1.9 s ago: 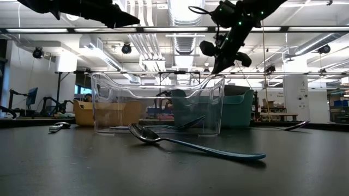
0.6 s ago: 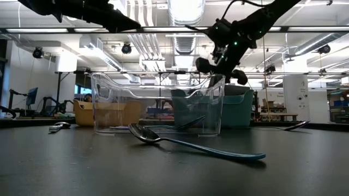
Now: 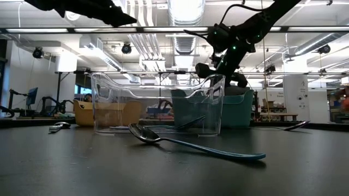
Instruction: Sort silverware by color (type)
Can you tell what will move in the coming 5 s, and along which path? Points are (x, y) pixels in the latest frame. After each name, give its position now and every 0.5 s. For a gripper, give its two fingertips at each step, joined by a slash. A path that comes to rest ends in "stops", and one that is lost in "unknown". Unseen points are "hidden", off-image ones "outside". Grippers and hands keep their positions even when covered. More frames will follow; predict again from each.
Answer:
dark metal spoon: hidden hidden hidden hidden hidden (203, 82) (193, 60) (189, 52) (189, 51) (188, 49) (186, 47)
robot's left gripper: (132, 19)/(135, 21) (130, 17)/(133, 18) (124, 1)/(128, 0) (123, 1)/outside (135, 15)/(138, 16) (142, 16)/(144, 17) (150, 23)/(151, 23) (176, 44)/(177, 43) (185, 46)/(185, 44) (188, 46)/(188, 44) (188, 43)/(189, 42)
robot's right gripper: (210, 94)/(210, 94) (212, 89)/(212, 89) (213, 83)/(213, 83) (212, 75)/(212, 75) (211, 74)/(211, 74) (210, 70)/(210, 70) (199, 45)/(199, 45) (193, 36)/(193, 36) (193, 35)/(193, 35) (192, 33)/(192, 33) (190, 31)/(190, 31)

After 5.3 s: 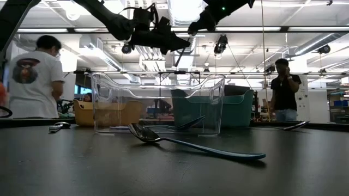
dark metal spoon: (185, 45) (187, 44) (186, 38) (180, 29) (174, 22) (174, 23) (175, 24) (175, 26) (176, 32) (179, 43) (191, 59)
robot's left gripper: (188, 43)/(189, 42) (189, 40)/(189, 40) (189, 36)/(189, 36) (181, 23)/(181, 23) (175, 17)/(175, 17) (176, 19)/(176, 18) (177, 18)/(177, 18) (177, 21)/(177, 20) (175, 26)/(175, 23) (167, 28)/(166, 22) (155, 18)/(154, 13)
robot's right gripper: (190, 30)/(190, 30) (189, 28)/(190, 28) (199, 23)/(202, 23) (204, 36)/(206, 37) (186, 39)/(188, 42) (174, 39)/(176, 42) (168, 38)/(170, 40) (169, 39)/(169, 40) (169, 42)/(169, 43) (180, 59)/(180, 59) (198, 74)/(199, 74)

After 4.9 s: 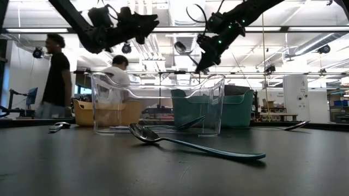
dark metal spoon: (190, 57) (196, 64) (201, 91) hidden hidden hidden hidden hidden hidden hidden hidden
robot's left gripper: (158, 20)/(157, 15) (141, 25)/(142, 21) (135, 23)/(137, 20) (135, 24)/(137, 21) (135, 24)/(137, 21) (135, 26)/(137, 23) stops
robot's right gripper: (195, 71)/(195, 71) (206, 79)/(206, 79) (217, 100)/(218, 100) (219, 111)/(219, 111) (217, 110)/(217, 110) (210, 99)/(211, 99) (213, 100)/(214, 101) (206, 91)/(208, 92) (209, 104)/(209, 104) (208, 116)/(208, 116) (209, 118)/(209, 118)

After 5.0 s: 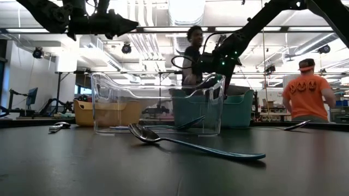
robot's right gripper: (209, 118)/(209, 118) (209, 68)/(209, 68) (208, 81)/(208, 81) (207, 115)/(207, 115) (208, 122)/(208, 122) (210, 122)/(210, 122) (211, 114)/(211, 114) (209, 115)/(208, 115) (209, 117)/(205, 115) (212, 123)/(209, 121) (213, 123)/(211, 122)

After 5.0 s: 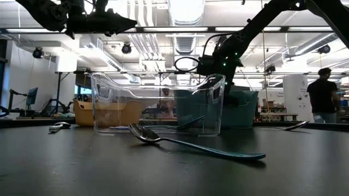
robot's left gripper: (134, 25)/(136, 23) (134, 24)/(136, 22) (134, 24)/(136, 22) (133, 22)/(135, 20) (133, 19)/(135, 17) (126, 19)/(130, 18) stops
robot's right gripper: (213, 123)/(211, 122) (211, 121)/(211, 121) (209, 115)/(209, 115) (204, 114)/(204, 114) (210, 118)/(210, 118) (214, 115)/(213, 114) (219, 122)/(216, 121) (218, 127)/(217, 127) (218, 124)/(217, 124) (220, 120)/(220, 120) (221, 118)/(221, 119)

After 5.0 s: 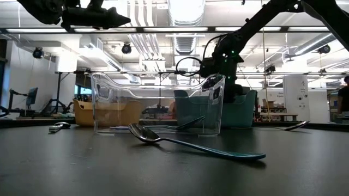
robot's right gripper: (221, 118)/(221, 119) (220, 118)/(220, 118) (220, 118)/(220, 118) (215, 116)/(214, 116) (198, 108)/(200, 109) (200, 114)/(203, 114) (199, 118)/(203, 119) (198, 125)/(202, 125) (200, 125)/(201, 125) (200, 117)/(200, 117) (197, 111)/(197, 111)

